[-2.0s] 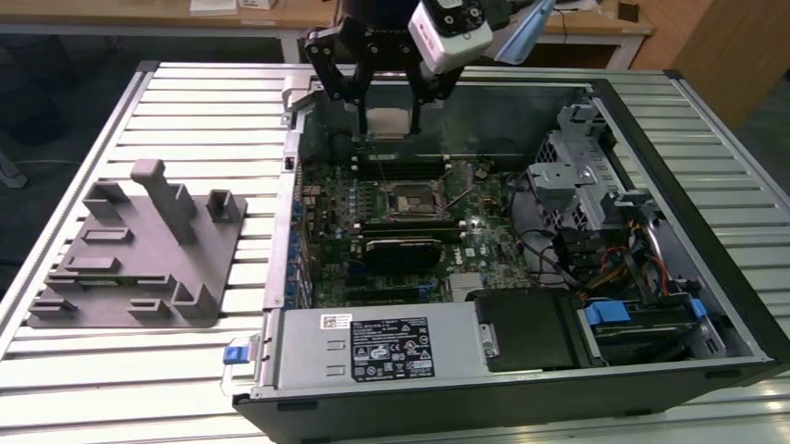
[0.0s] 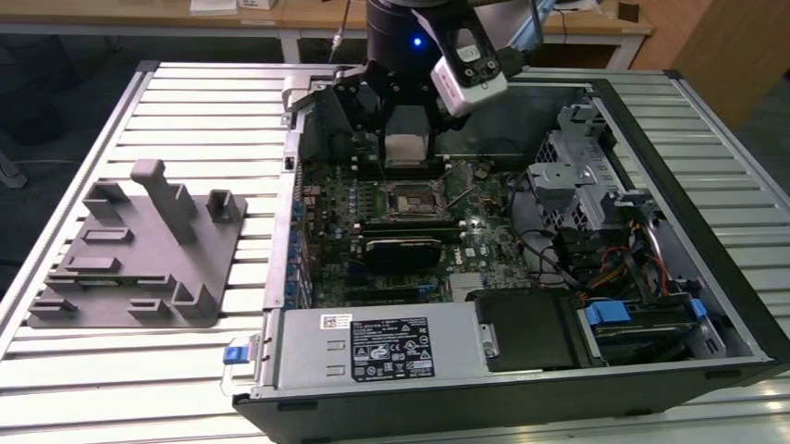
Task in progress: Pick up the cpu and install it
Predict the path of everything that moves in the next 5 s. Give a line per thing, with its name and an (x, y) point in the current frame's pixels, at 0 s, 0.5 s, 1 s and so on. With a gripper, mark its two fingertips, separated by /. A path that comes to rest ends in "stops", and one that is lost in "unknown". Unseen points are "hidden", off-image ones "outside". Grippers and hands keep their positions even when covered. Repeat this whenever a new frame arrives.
silver square CPU: (406, 149) (409, 154) (411, 158) (413, 163) (414, 164) (415, 165) (417, 164) (417, 166) stops
gripper: (425, 155)/(385, 155) (428, 160)/(388, 161) (430, 164)/(392, 164) (432, 167)/(393, 167) (432, 170)/(395, 170) (432, 170)/(396, 170) (433, 169)/(398, 169) (433, 170)/(398, 170) (432, 172)/(398, 172) stops

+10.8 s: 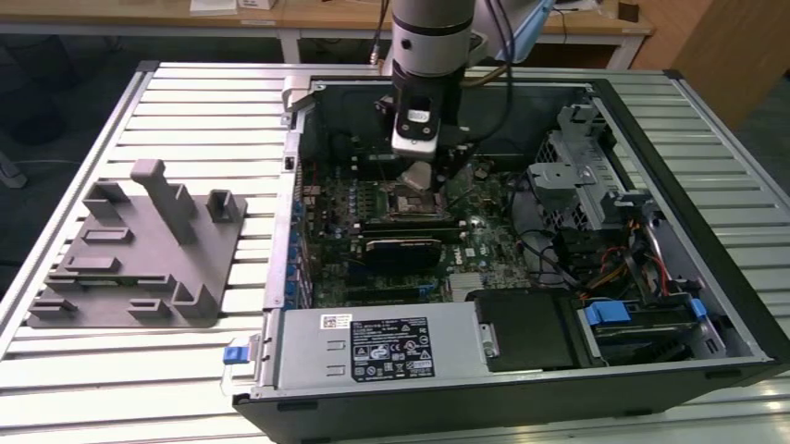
gripper: (434, 188)/(408, 171) (433, 189)/(409, 171) (432, 190)/(410, 171) (431, 191)/(412, 171) (430, 193)/(413, 171) (428, 194)/(414, 171) (427, 195)/(416, 172) (425, 198)/(417, 174) stops

